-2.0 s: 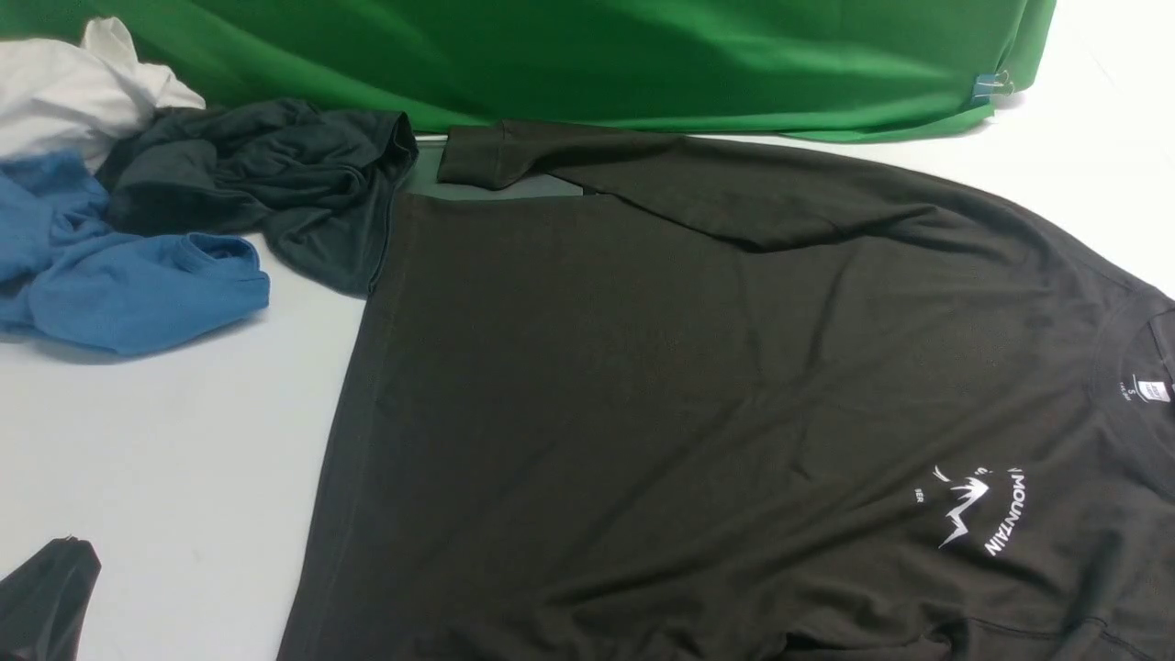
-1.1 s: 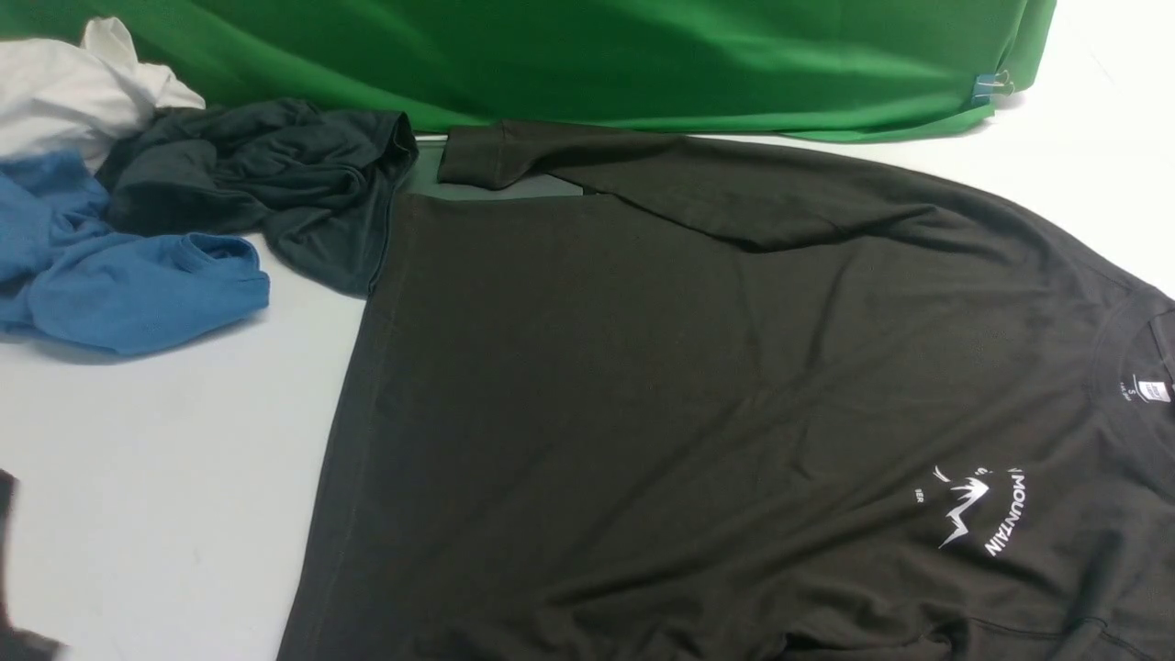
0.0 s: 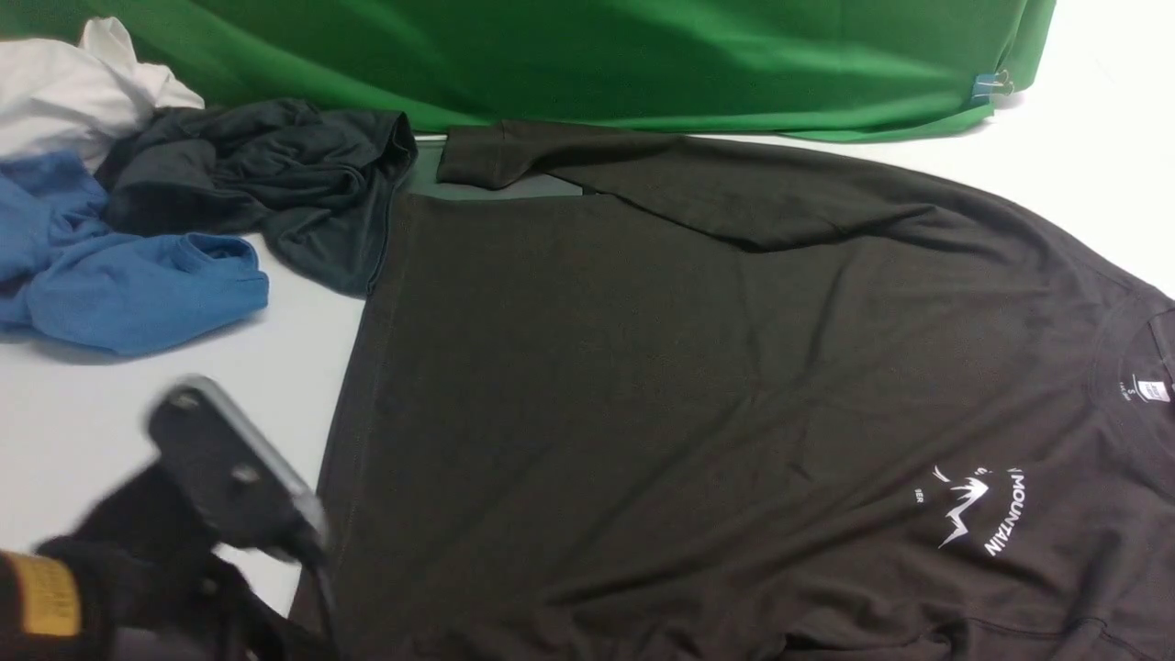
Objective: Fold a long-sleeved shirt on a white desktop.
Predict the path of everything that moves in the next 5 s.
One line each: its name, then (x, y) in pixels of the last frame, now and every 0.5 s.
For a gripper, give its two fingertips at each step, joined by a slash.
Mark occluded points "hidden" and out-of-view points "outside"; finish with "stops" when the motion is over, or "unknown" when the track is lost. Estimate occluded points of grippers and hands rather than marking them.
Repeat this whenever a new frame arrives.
robot's right gripper: outside outside outside outside (1085, 560)/(1115, 529) (1090, 542)/(1122, 510) (1092, 544)/(1123, 514) outside/(1119, 648) outside outside outside

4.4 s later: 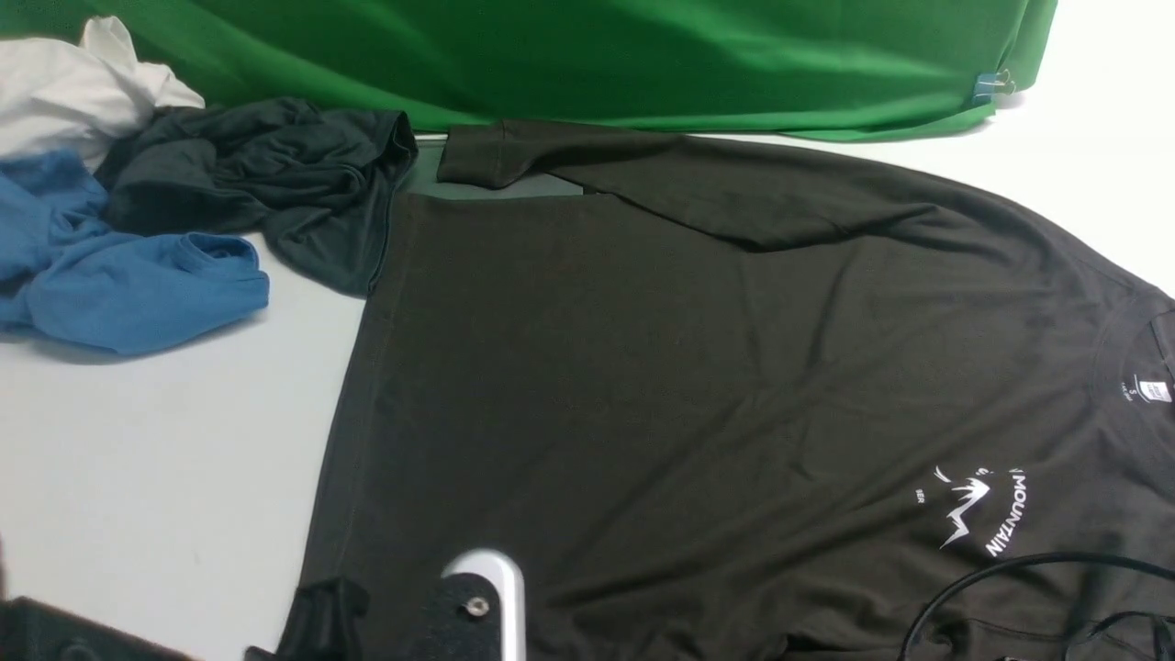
dark long-sleeved shirt: (753, 441) (753, 441) (753, 441) (753, 441) (753, 441) (753, 441) (751, 436) (748, 431) (745, 426) stops
robot's left gripper: outside outside outside outside outside outside (419, 648)/(421, 654) (424, 493)/(426, 497) (436, 416)/(438, 419) (455, 366)/(464, 377) (464, 264)/(485, 297)
robot's right gripper: outside outside outside outside outside outside outside (966, 538)/(969, 533) (944, 477)/(948, 473) (917, 433)/(926, 425) (917, 398)/(959, 369)

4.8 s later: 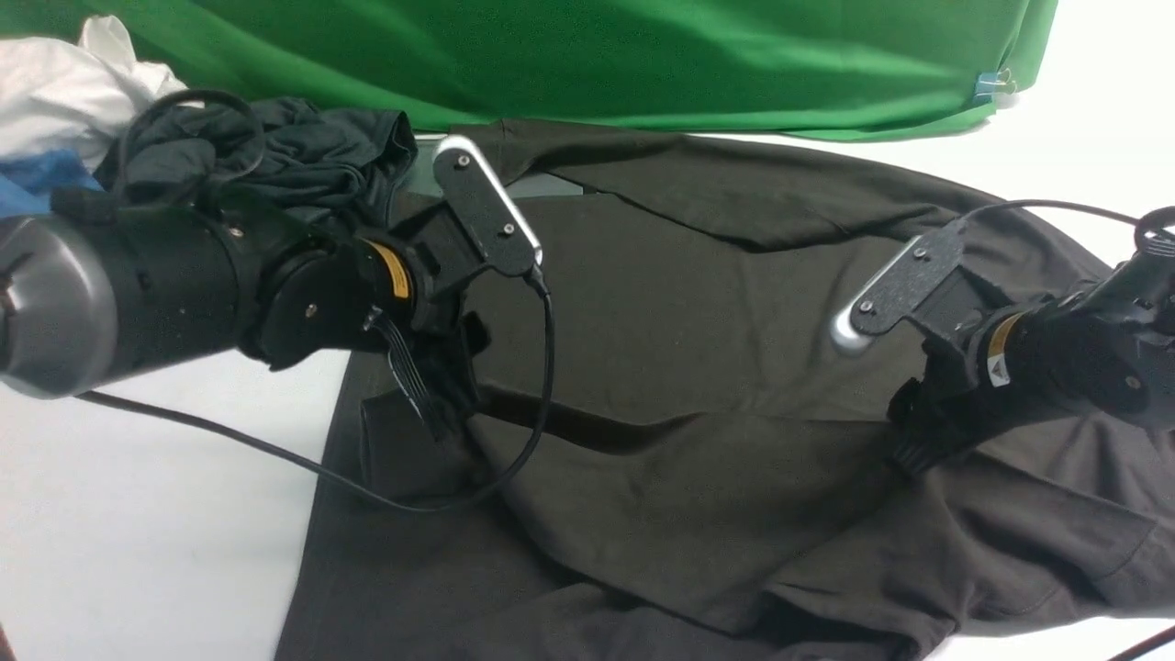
robot's left gripper: (456, 304)/(477, 340) (444, 350)/(446, 352) (464, 397)/(466, 399) (444, 295)/(446, 296) (364, 428)/(387, 435) (378, 416)/(413, 422) (399, 397)/(404, 398) (374, 319)/(378, 321) (327, 314)/(356, 328) (448, 406)/(452, 409) (395, 627)/(397, 629)
robot's right gripper: (900, 417)/(937, 382) (905, 362)/(934, 345) (865, 390)/(872, 384) (878, 412)/(891, 402) (857, 404)/(877, 390) (854, 407)/(877, 391) (853, 408)/(877, 390) (853, 408)/(877, 390) (868, 435)/(918, 400) (1071, 562)/(1144, 570) (1045, 523)/(1119, 551)

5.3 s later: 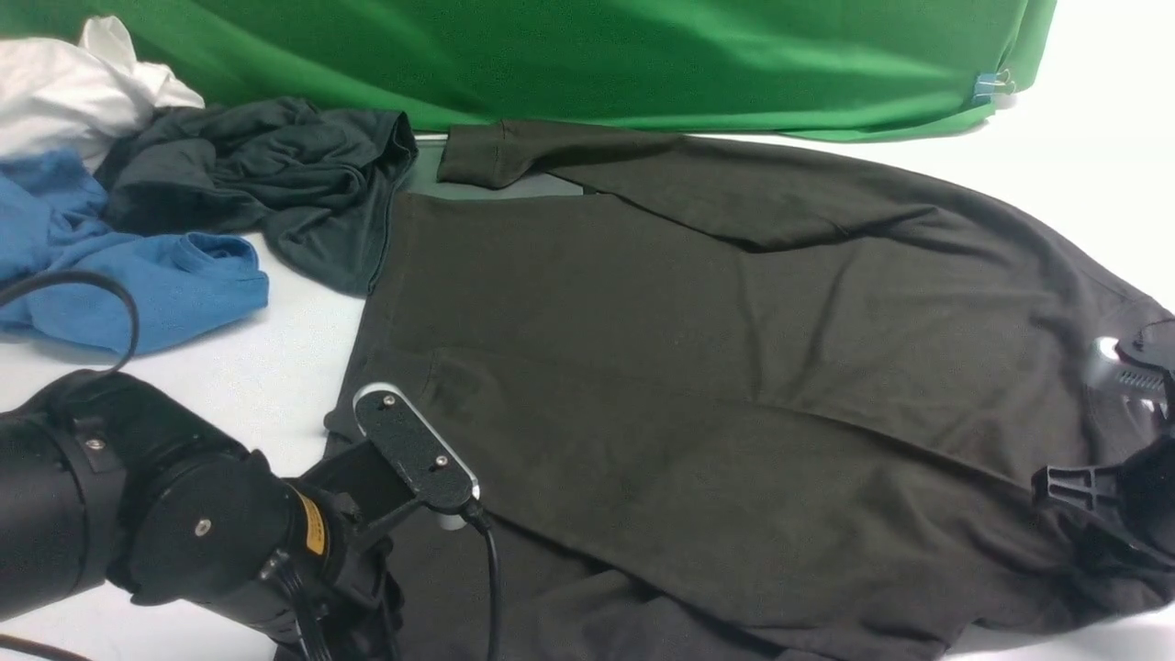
robot's left gripper: (387, 622)/(389, 625) (374, 627)/(376, 629) (378, 626)/(380, 628) (378, 629)/(380, 631) (355, 659)/outside (351, 657)/(353, 659) (428, 569)/(430, 572) (397, 493)/(399, 495) (438, 364)/(441, 366) (416, 122)/(419, 125) (419, 160)/(422, 163)
robot's right gripper: (1083, 558)/(1095, 561) (1127, 572)/(1150, 577) (1107, 582)/(1142, 590) (1130, 600)/(1138, 601) outside outside (1056, 317)/(1078, 318) (852, 107)/(902, 96) (767, 132)/(811, 115) (760, 171)/(796, 156) (782, 147)/(786, 146)

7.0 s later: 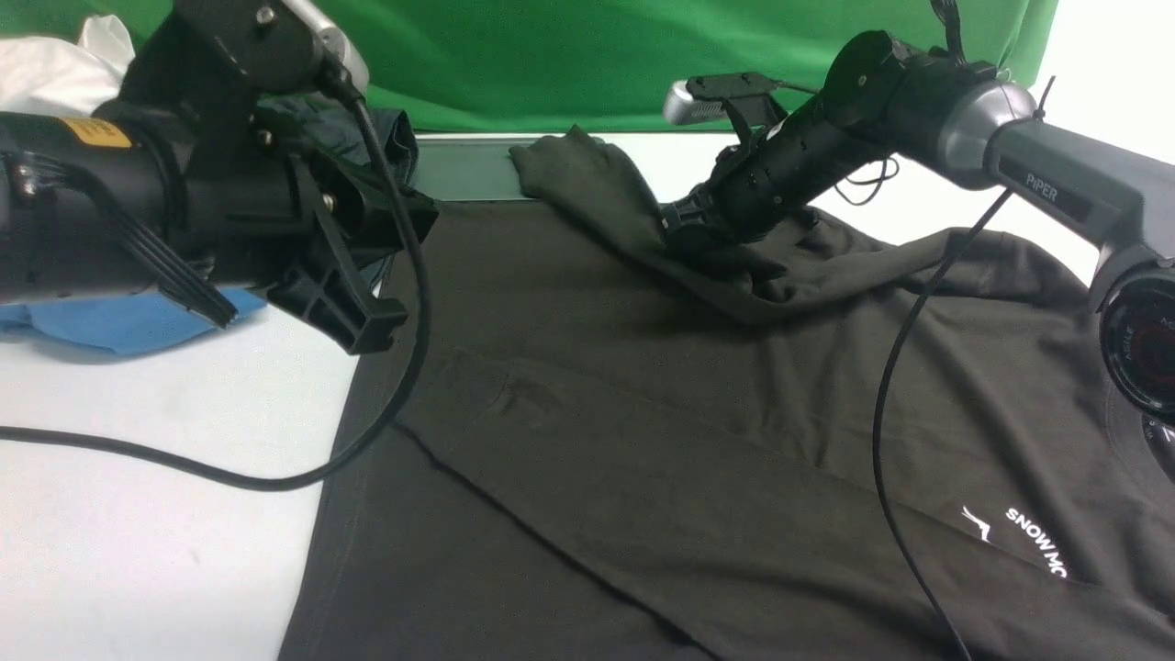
robot's right gripper: (679, 245)/(687, 243) (656, 285)/(663, 283) (633, 194)/(678, 186) (620, 228)/(657, 230) (620, 211)/(655, 218) (615, 224)/(650, 232) (624, 222)/(632, 223) (606, 206)/(609, 206) (529, 277)/(534, 274) (546, 242)/(588, 240) (593, 235)/(649, 252)

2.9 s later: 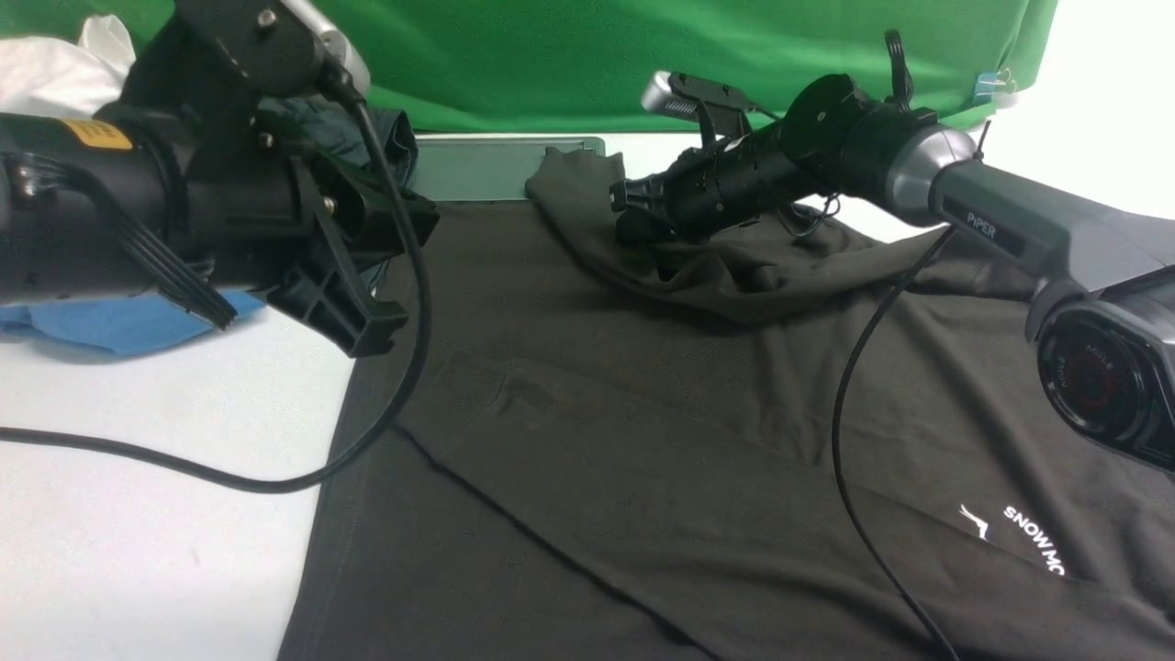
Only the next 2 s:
robot's right gripper: (622, 226)/(635, 228) (613, 203)/(616, 203) (545, 264)/(547, 263) (507, 298)/(549, 288) (593, 224)/(650, 239)

